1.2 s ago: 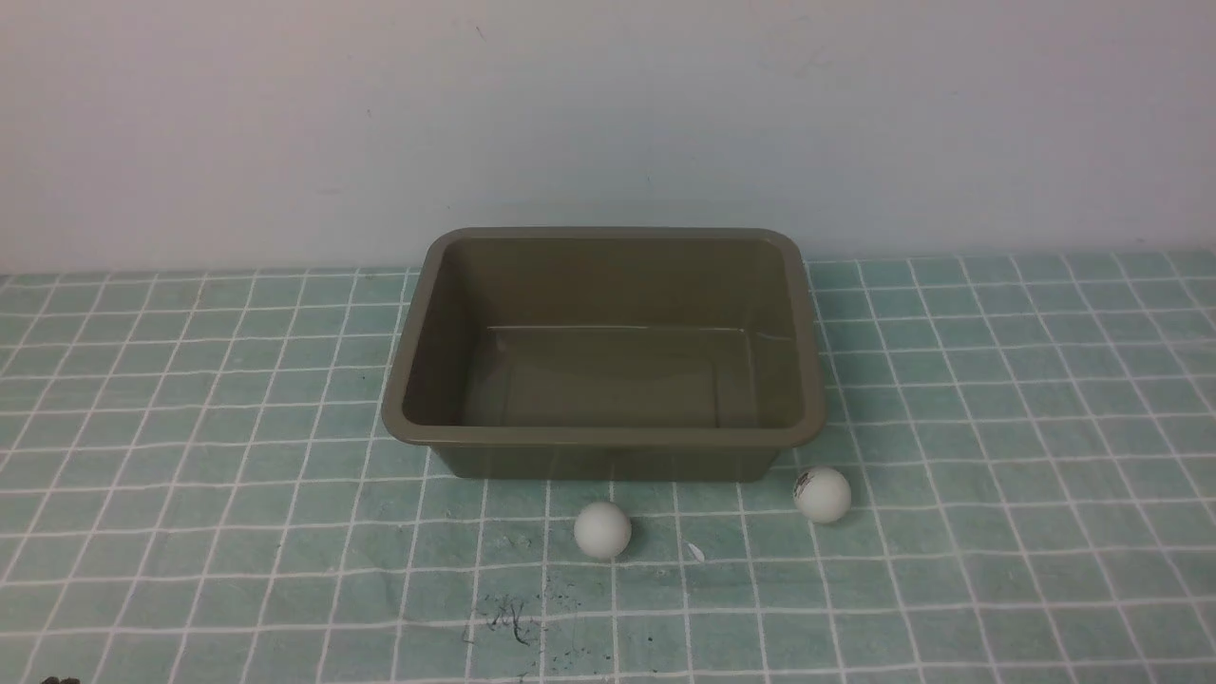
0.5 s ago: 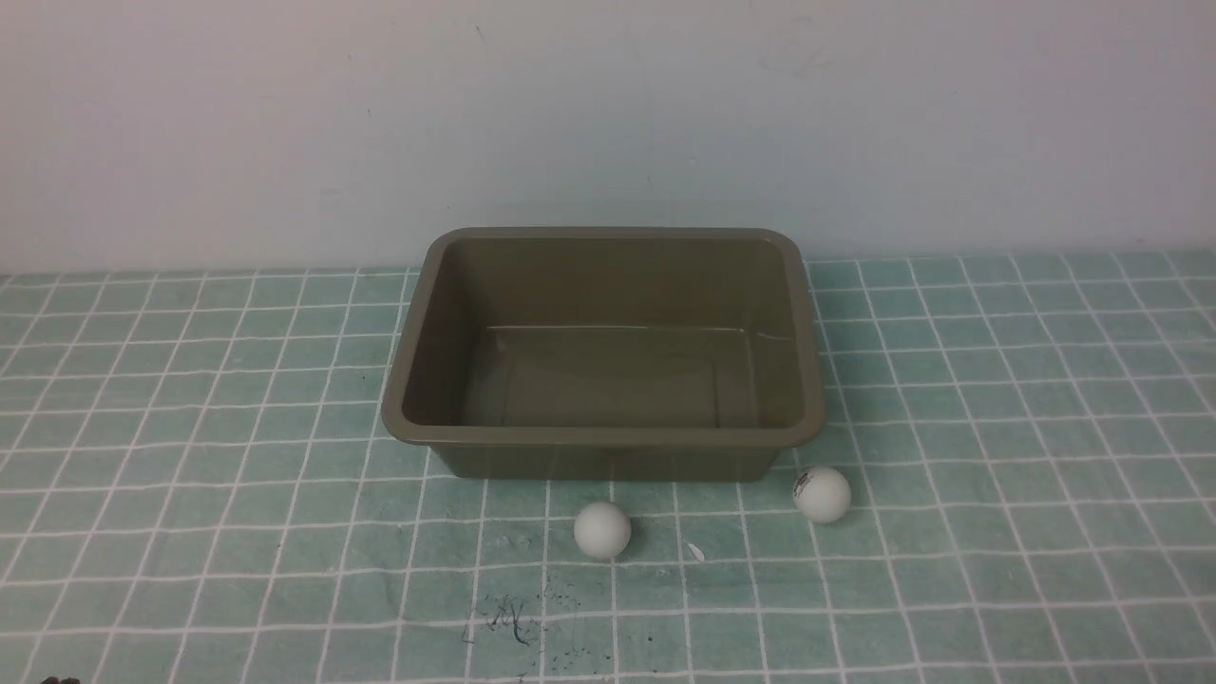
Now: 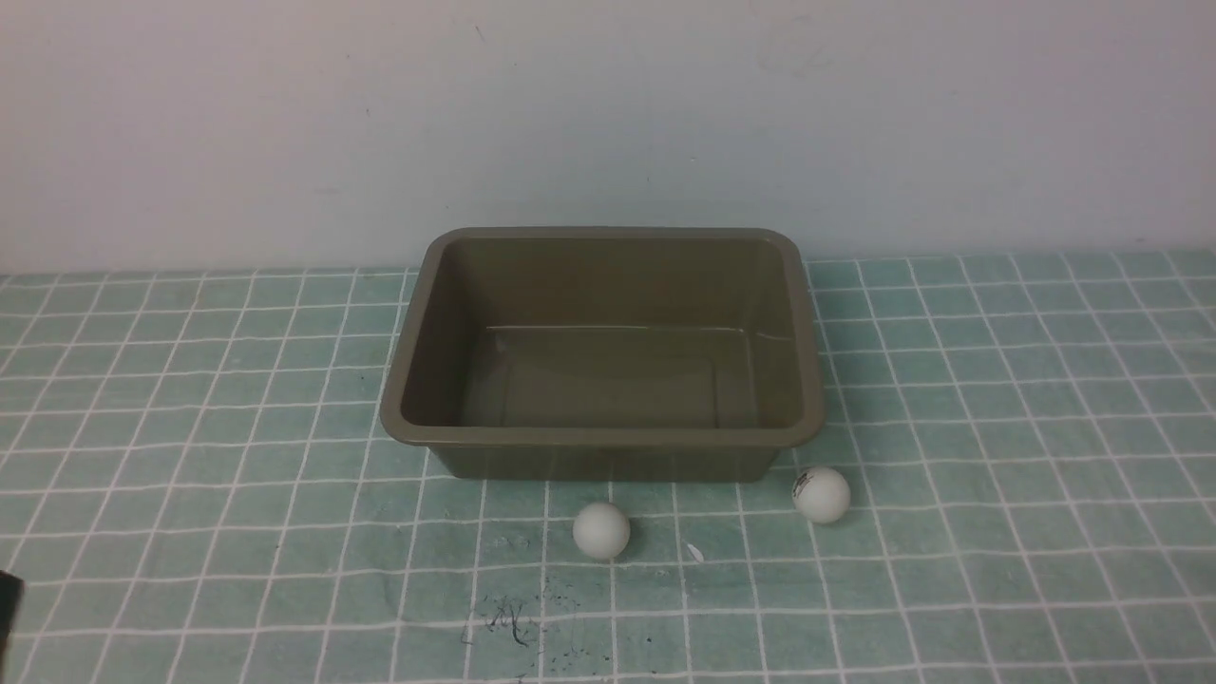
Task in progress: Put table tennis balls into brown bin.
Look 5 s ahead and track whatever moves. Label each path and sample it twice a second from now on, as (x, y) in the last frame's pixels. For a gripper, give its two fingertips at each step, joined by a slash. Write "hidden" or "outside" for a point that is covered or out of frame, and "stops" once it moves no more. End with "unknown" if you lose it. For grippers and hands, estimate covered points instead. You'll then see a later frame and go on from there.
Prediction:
white table tennis ball: (602, 530) (602, 530) (602, 530) (602, 530) hidden hidden hidden (591, 431) (584, 435) (567, 438) (536, 439)
white table tennis ball: (823, 496) (823, 496) (823, 496) (823, 496) (823, 496) (823, 496) (824, 481) (828, 405) (734, 366) (640, 343) (585, 335)
robot's left gripper: outside (62, 417)/(62, 417) (418, 551)/(418, 551) (586, 542)/(620, 560) (593, 533)/(641, 555) (566, 429)/(616, 444) (543, 354)/(596, 367) (404, 257)/(405, 257) (293, 496)/(293, 496) (284, 505)/(284, 505) (294, 464)/(294, 464)
robot's right gripper: outside outside outside outside (1209, 440)/(1210, 440) (976, 465)/(985, 463) (811, 498)/(872, 479) (834, 462)/(880, 447) (702, 274)/(770, 256) (1047, 147)/(1048, 147) outside

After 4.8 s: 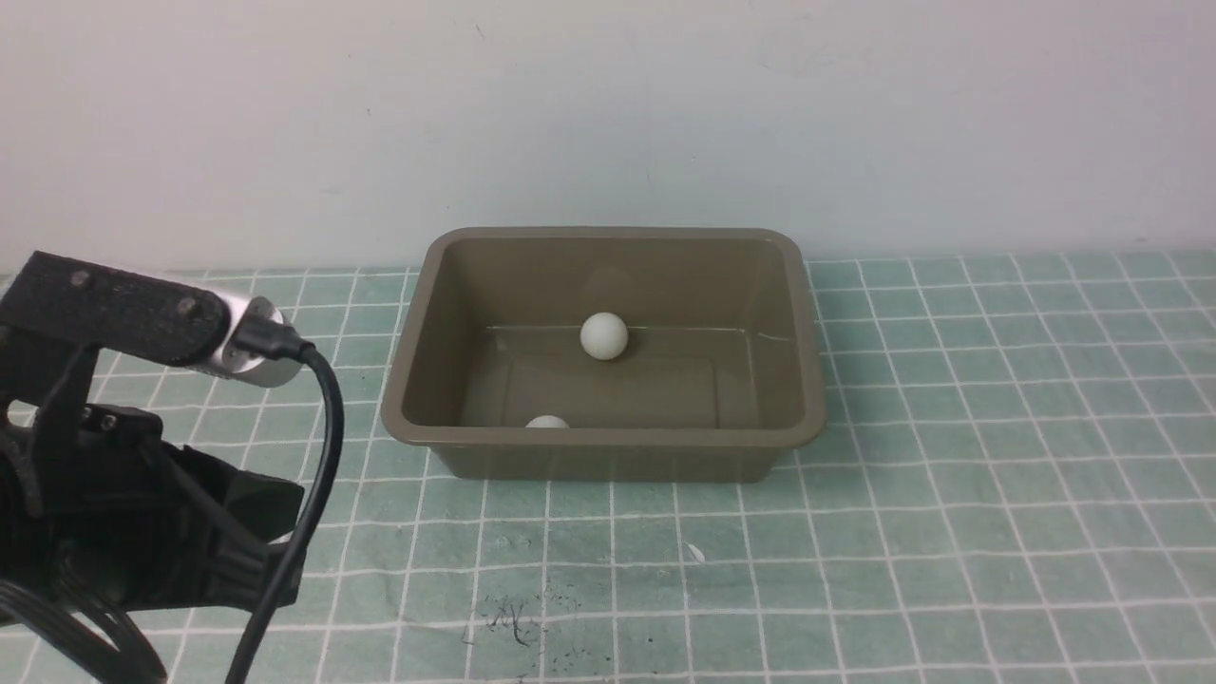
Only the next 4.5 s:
white table tennis ball: (547, 439) (519, 439) (528, 437) (541, 436) (551, 435) stops
white table tennis ball: (604, 336) (557, 332) (552, 328) (573, 331) (595, 334) (597, 335) (587, 336) (576, 334) stops
robot's left gripper: (287, 501)/(287, 501) (230, 447)/(230, 447) (101, 513)/(101, 513) (27, 610)/(27, 610) outside stops

